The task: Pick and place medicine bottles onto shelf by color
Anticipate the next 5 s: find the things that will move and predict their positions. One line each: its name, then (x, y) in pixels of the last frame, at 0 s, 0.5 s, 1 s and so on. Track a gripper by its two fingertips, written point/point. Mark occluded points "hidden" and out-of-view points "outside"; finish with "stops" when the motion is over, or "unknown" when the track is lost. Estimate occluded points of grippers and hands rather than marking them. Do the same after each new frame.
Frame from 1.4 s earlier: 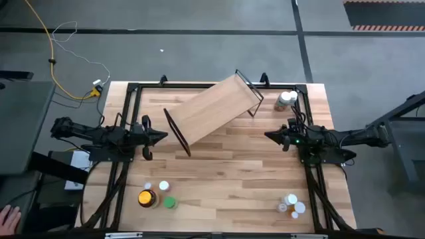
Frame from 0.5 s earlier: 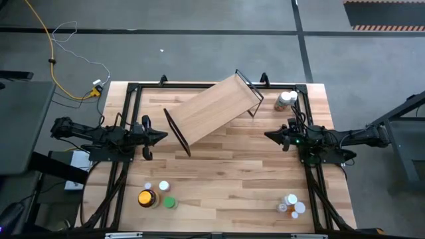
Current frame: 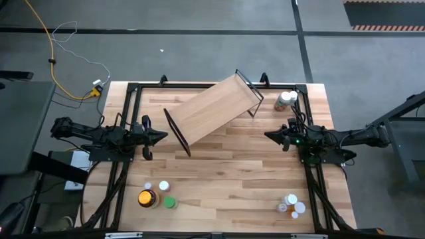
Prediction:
robot's left gripper: (168, 134)/(168, 134) (168, 134)/(168, 134) (168, 134)/(168, 134) (168, 134)/(168, 134) (168, 134)/(168, 134) (168, 134)/(168, 134) (168, 134)/(168, 134) (168, 134)/(168, 134) (168, 134)/(168, 134) (165, 133)/(165, 134) (170, 137)/(167, 150)

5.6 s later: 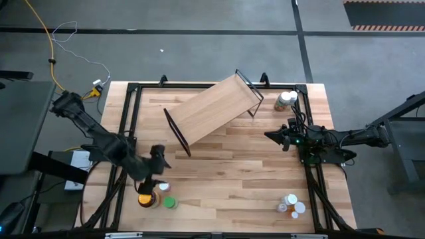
robot's left gripper: (171, 169)/(167, 183) (168, 179)/(163, 192) (166, 175)/(164, 188) (164, 177)/(164, 189) (167, 180)/(166, 192) (167, 178)/(166, 188) (167, 180)/(166, 191) (168, 179)/(166, 191) (166, 177)/(164, 190) stops

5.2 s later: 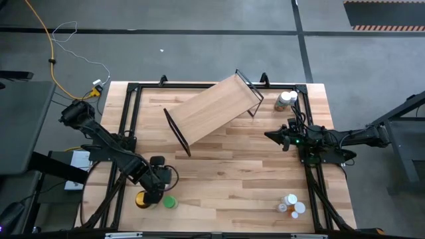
pink bottle with white cap: (165, 186) (169, 171) (173, 134) (175, 98) (175, 101) (175, 105) (173, 108) stops
robot's left gripper: (164, 179)/(163, 186) (169, 167)/(168, 175) (175, 121)/(176, 130) (171, 95)/(174, 101) (174, 99)/(177, 105) (174, 104)/(177, 110) (172, 104)/(175, 111) (171, 104)/(174, 111) (171, 103)/(175, 112) (168, 95)/(173, 107) (179, 82)/(184, 93)

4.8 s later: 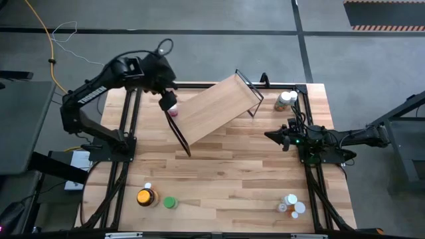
robot's left gripper: (170, 84)/(176, 96) (181, 90)/(184, 102) (178, 114)/(178, 126) stops
robot's right gripper: (264, 134)/(264, 134) (264, 134)/(264, 134) (264, 134)/(264, 134) (264, 134)/(264, 134) (276, 110)/(276, 110) (276, 104)/(276, 104) (278, 93)/(288, 92) (281, 92)/(295, 93) (280, 95)/(293, 96) (282, 95)/(290, 96) (281, 95)/(289, 96)

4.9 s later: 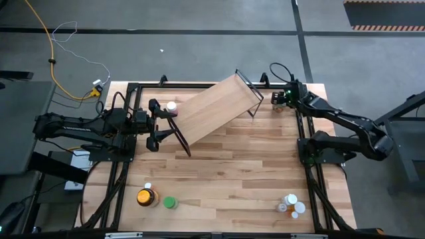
green-labelled bottle with white cap: (282, 103) (286, 98) (265, 86) (257, 89) (250, 92) stops
robot's right gripper: (279, 95)/(288, 96) (283, 89)/(292, 88) (261, 81)/(269, 77) (241, 88)/(249, 83) (241, 89)/(250, 84) (241, 89)/(250, 84) (241, 89)/(250, 84) (241, 90)/(252, 82) (244, 85)/(257, 74) (262, 100)/(275, 91) (272, 84)/(289, 81)

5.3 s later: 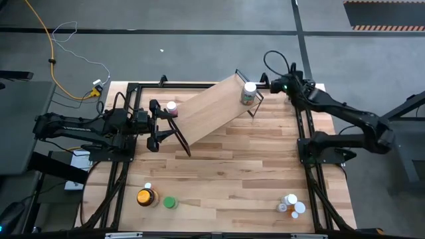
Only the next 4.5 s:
small white bottle: (292, 98) hidden (292, 98) hidden hidden hidden hidden hidden hidden (274, 70)
robot's right gripper: (279, 79)/(297, 80) (283, 84)/(299, 86) (284, 90)/(299, 91) (282, 93)/(297, 95) (276, 94)/(290, 95) (275, 92)/(290, 93) (270, 93)/(283, 94) (272, 94)/(280, 94) (275, 92)/(283, 92) (272, 70)/(281, 69)

